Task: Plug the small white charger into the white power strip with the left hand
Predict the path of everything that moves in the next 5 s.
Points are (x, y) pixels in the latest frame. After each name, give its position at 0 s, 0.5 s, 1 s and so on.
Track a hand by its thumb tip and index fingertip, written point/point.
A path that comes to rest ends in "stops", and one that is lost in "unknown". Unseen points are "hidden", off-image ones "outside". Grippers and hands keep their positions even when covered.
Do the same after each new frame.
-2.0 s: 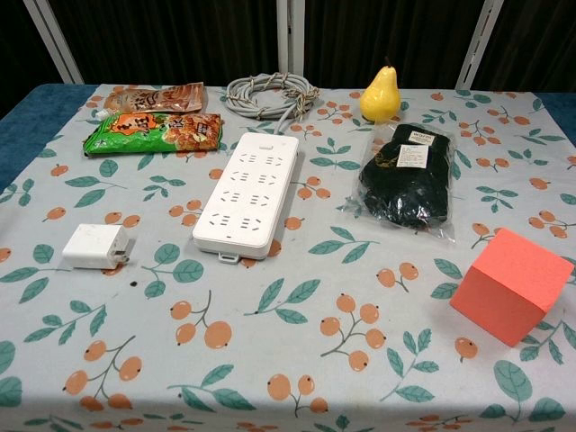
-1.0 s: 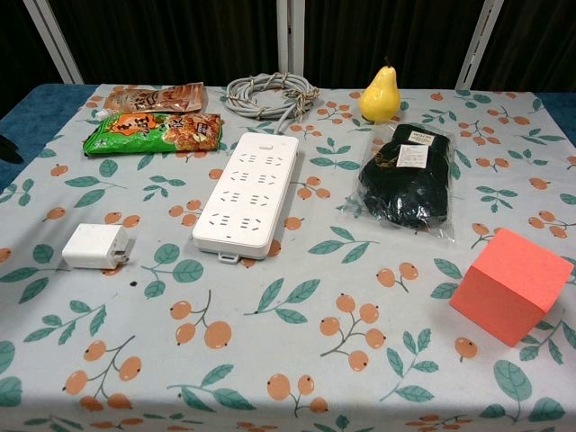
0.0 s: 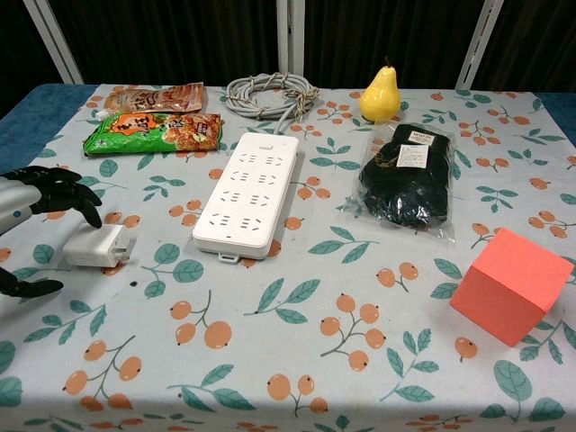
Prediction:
small white charger: (96, 245) (97, 238) (97, 226) (98, 223) (100, 220) (92, 206) (88, 200) (91, 199) stops
left robot hand: (63, 285)/(99, 227) (71, 269)/(104, 221) (80, 246)/(101, 211) (82, 239)/(106, 205) (89, 231)/(100, 204) (77, 215)/(94, 191) (70, 206)/(93, 186) (75, 203)/(105, 182) (77, 203)/(116, 166) (80, 205)/(111, 155) (92, 210)/(110, 174)

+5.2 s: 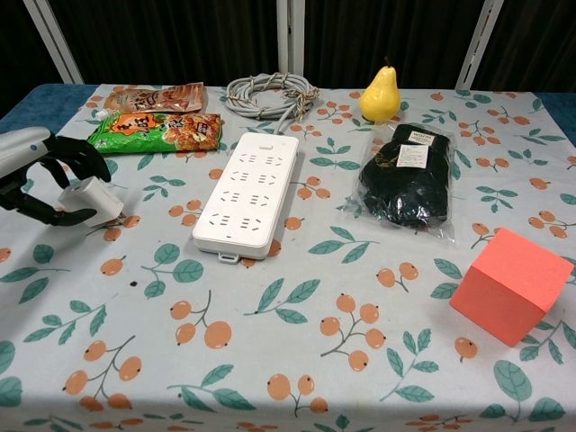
small white charger: (92, 202) (90, 201) (103, 180) (169, 133) (225, 129) (236, 142) (234, 148) (232, 151) (231, 156) (230, 160) (229, 162)
left robot hand: (96, 212)/(109, 181) (100, 212)/(111, 189) (116, 191)/(125, 172) (179, 147)/(193, 130) (233, 143)/(249, 129) (243, 156)/(258, 142) (242, 161)/(257, 147) (240, 164)/(255, 150) (240, 169)/(254, 155) (239, 173)/(253, 160) (238, 176)/(252, 163)

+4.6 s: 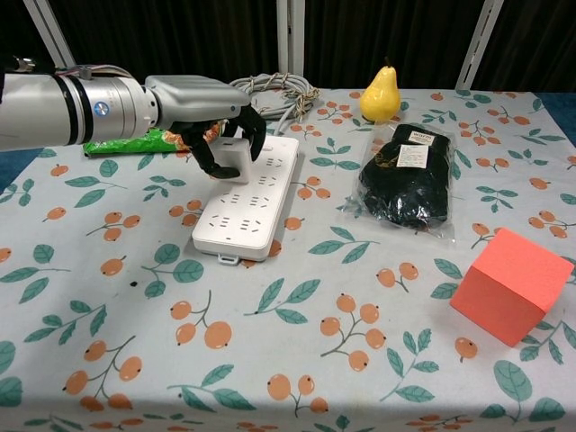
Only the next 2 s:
left robot hand: (239, 174)/(253, 160) (238, 177)/(252, 164) (234, 179)/(257, 158) (179, 136)/(206, 91) (121, 88)/(142, 27)

